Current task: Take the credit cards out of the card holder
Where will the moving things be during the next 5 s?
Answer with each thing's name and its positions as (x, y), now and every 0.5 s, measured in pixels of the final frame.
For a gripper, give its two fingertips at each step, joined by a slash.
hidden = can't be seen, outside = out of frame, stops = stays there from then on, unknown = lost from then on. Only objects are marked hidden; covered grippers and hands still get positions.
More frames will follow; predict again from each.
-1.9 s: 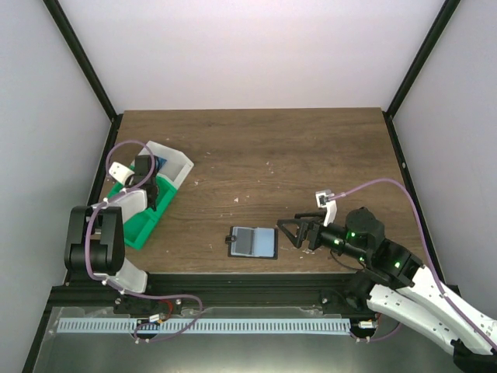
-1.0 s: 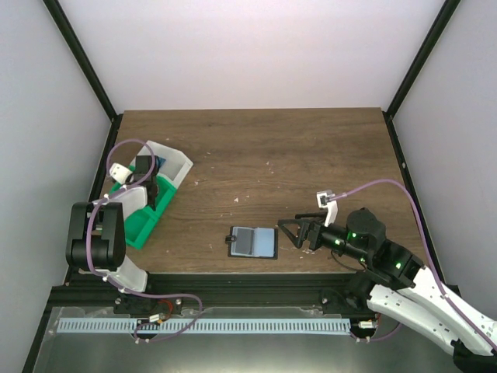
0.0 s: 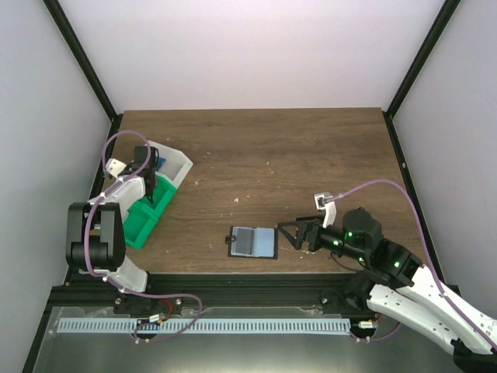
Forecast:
robot's left gripper: (123, 189)/(130, 176) (128, 174)/(146, 155) (190, 186)/(204, 183) (220, 215)/(232, 215) (234, 234)/(247, 233) (237, 236)/(252, 233) (233, 235)/(249, 232) (232, 243)/(246, 237) (232, 244)/(245, 237) (235, 246)/(248, 238) (235, 248)/(248, 240)
robot's right gripper: (278, 226)/(296, 221) (272, 229)/(291, 228) (267, 229)/(288, 232) (263, 235)/(267, 235) (265, 245)/(267, 246) (268, 247)/(270, 248) (268, 248)/(270, 248) (253, 243)/(255, 243) stops

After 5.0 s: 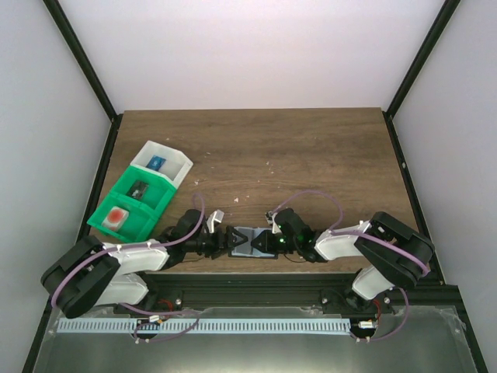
black VIP card: (244, 241) (244, 241) (245, 239) (247, 239) (251, 238) (257, 239) stops
robot's left gripper: (235, 248)/(248, 240) (236, 248)/(249, 241) (237, 245)/(249, 238) (241, 244)/(253, 238) (248, 247)/(261, 241) (252, 246)/(265, 240) (254, 244)/(268, 239) (247, 242)/(260, 237) (246, 242)/(255, 238) (248, 242)/(255, 239) (252, 244)/(256, 243)
robot's right gripper: (252, 245)/(254, 246) (251, 245)/(254, 246) (251, 245)/(253, 246) (251, 245)/(253, 246) (252, 246)/(254, 247) (257, 243)/(260, 244) (268, 240)/(270, 241) (270, 240)/(273, 241) (266, 245)/(269, 246) stops

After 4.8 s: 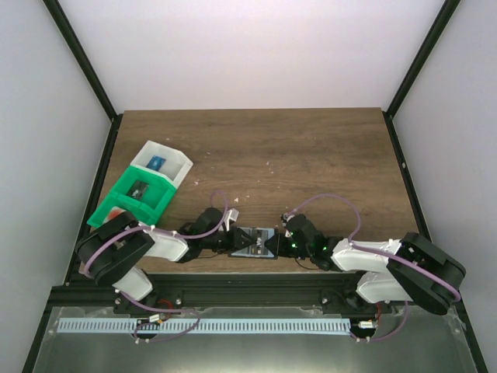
black VIP card: (259, 242) (259, 242) (259, 242) (252, 241) (248, 240) (253, 249) (255, 255) (253, 239) (251, 222) (249, 215) (237, 192)
robot's left gripper: (251, 243)/(255, 242) (253, 244)/(256, 242) (257, 242)/(257, 242) (248, 242)/(248, 242) (240, 239)/(240, 239) (249, 248)/(249, 248) (249, 253)/(249, 253) (246, 231)/(246, 233) (239, 226)/(238, 225) (238, 224)/(238, 224) (232, 208)/(232, 208)
robot's right gripper: (265, 245)/(269, 245) (266, 245)/(269, 246) (266, 245)/(269, 246) (266, 245)/(269, 246) (261, 237)/(265, 237) (260, 235)/(271, 229) (259, 248)/(261, 247) (257, 241)/(257, 241) (258, 214)/(258, 214) (258, 212)/(259, 212) (264, 212)/(271, 217)

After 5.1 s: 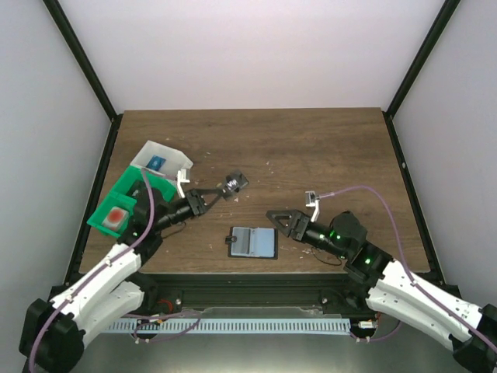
black VIP card: (234, 184) (184, 169) (152, 171) (139, 185) (138, 189) stops
robot's left gripper: (224, 193)/(224, 193) (175, 166)/(175, 166) (148, 176)/(148, 176) (137, 183)/(137, 183) (135, 192)/(135, 192) (135, 189)/(135, 189) (135, 188)/(135, 188) (133, 189)/(133, 189) (134, 184)/(134, 184) (130, 187)/(130, 187) (127, 189)/(129, 187)
robot's right gripper: (268, 214)/(275, 219) (275, 219)/(285, 221) (278, 221)/(290, 222) (280, 222)/(292, 222) (281, 221)/(293, 221) (279, 217)/(293, 217) stops

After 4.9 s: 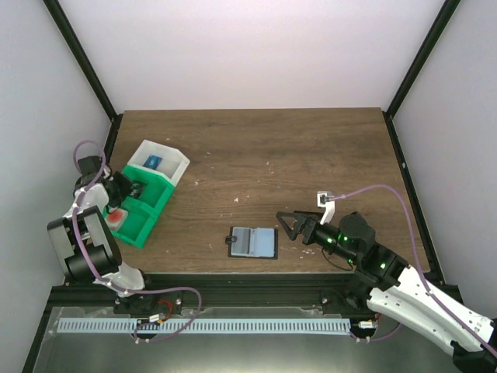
robot's left gripper: (128, 189)/(129, 187) (123, 190)/(126, 186) (117, 182)/(126, 171) (146, 178)/(164, 164) (197, 206)/(210, 202) (223, 223)/(235, 220) (229, 232)/(239, 227) (243, 239)/(255, 235) (240, 236)/(256, 232) (228, 234)/(248, 229) (243, 234)/(260, 229)
robot's right gripper: (277, 215)/(293, 214) (277, 214)/(293, 214) (277, 214)/(293, 214) (270, 225)/(289, 227) (268, 235)/(281, 236) (266, 239)/(274, 241) (260, 238)/(266, 239) (266, 246)/(270, 247) stops

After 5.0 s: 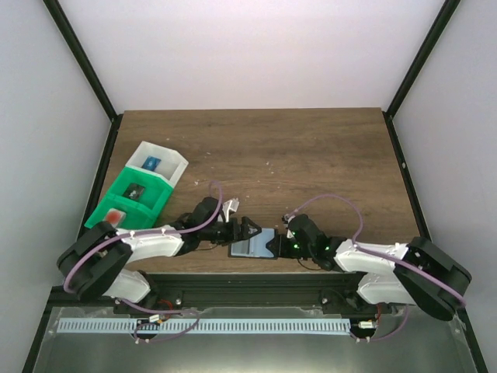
robot's left gripper: (245, 236)/(262, 231) (239, 235)/(258, 231) (233, 235)/(254, 232) (226, 237)/(246, 230) (227, 236)/(245, 228) (228, 251)/(245, 242) stops
robot's right gripper: (267, 246)/(270, 247) (267, 247)/(270, 247) (264, 244)/(267, 245) (246, 239)/(250, 240) (247, 244)/(249, 244) stops

